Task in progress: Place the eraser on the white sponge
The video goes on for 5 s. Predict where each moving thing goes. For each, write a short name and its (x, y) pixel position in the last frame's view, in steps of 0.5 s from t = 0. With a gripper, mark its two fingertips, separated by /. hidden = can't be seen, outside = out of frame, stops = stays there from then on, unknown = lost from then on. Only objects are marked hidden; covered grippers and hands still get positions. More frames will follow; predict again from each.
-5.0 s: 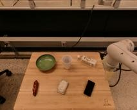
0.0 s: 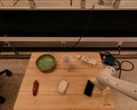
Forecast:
black rectangular eraser: (89, 88) (89, 88) (89, 88) (89, 88) (89, 88) (89, 89) (89, 89) (89, 89) (90, 91) (92, 94) (91, 94)
robot's right gripper: (102, 96)/(91, 83) (102, 96)/(91, 84) (102, 96)/(91, 84) (102, 96)/(90, 84) (102, 96)/(90, 84) (102, 96)/(91, 84) (102, 96)/(91, 84) (101, 95)/(92, 85) (97, 90)/(95, 88) (97, 90)/(96, 89) (97, 90)/(96, 89)

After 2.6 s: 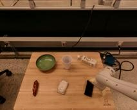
black rectangular eraser: (89, 89) (89, 89) (89, 89) (91, 92) (92, 94) (91, 94) (90, 92) (87, 91) (83, 92) (82, 93) (83, 94)
robot's right gripper: (102, 96)/(91, 84) (102, 96)/(91, 84) (100, 94)/(92, 86) (97, 90)/(95, 89) (97, 90)/(96, 89) (97, 90)/(96, 89) (94, 86)/(93, 85) (92, 84)/(89, 82) (91, 86)/(86, 82) (89, 88)/(82, 84) (94, 92)/(78, 83)

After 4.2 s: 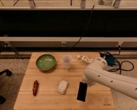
black rectangular eraser: (82, 92) (82, 93) (84, 93) (86, 92) (86, 92) (86, 92) (86, 92) (86, 92) (87, 92) (87, 92) (85, 91)
robot's right gripper: (87, 86)/(84, 84) (93, 90)/(82, 83) (94, 93)/(79, 84) (96, 95)/(80, 87) (96, 96)/(80, 89) (96, 94)/(80, 87) (94, 93)/(79, 88) (93, 93)/(80, 89) (88, 92)/(85, 91) (87, 91)/(86, 91) (84, 89)/(83, 89)

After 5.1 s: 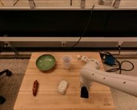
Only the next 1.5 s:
black rectangular eraser: (85, 90) (75, 89) (68, 87) (64, 85)
robot's right gripper: (83, 89)/(82, 89) (73, 88)/(72, 88) (68, 87)/(62, 86) (70, 85)/(55, 84)

